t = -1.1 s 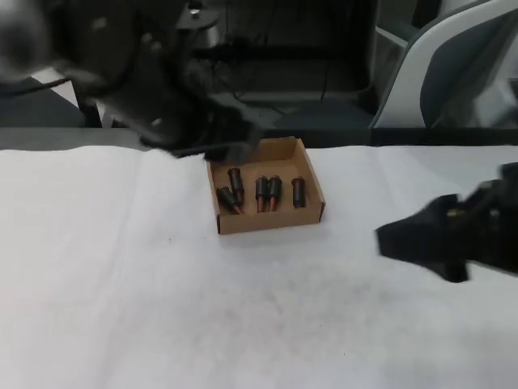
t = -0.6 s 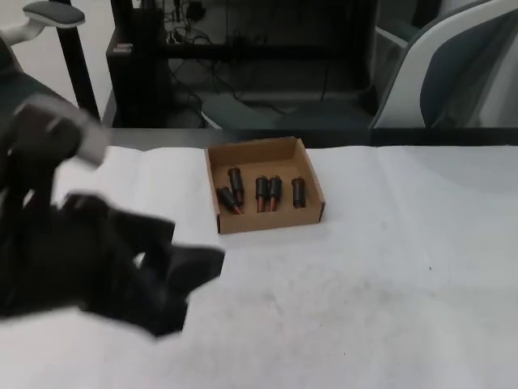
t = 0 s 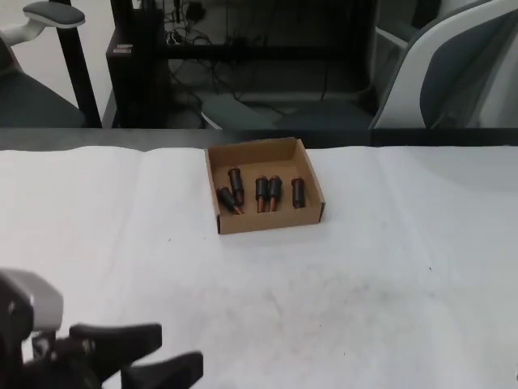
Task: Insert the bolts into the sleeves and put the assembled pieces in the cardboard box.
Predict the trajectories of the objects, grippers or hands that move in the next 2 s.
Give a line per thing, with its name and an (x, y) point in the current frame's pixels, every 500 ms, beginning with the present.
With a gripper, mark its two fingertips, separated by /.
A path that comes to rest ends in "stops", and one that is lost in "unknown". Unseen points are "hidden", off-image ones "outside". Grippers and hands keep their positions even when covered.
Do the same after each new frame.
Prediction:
robot's left gripper: (158, 333)/(196, 362) (150, 370)/outside (147, 381)/outside stops

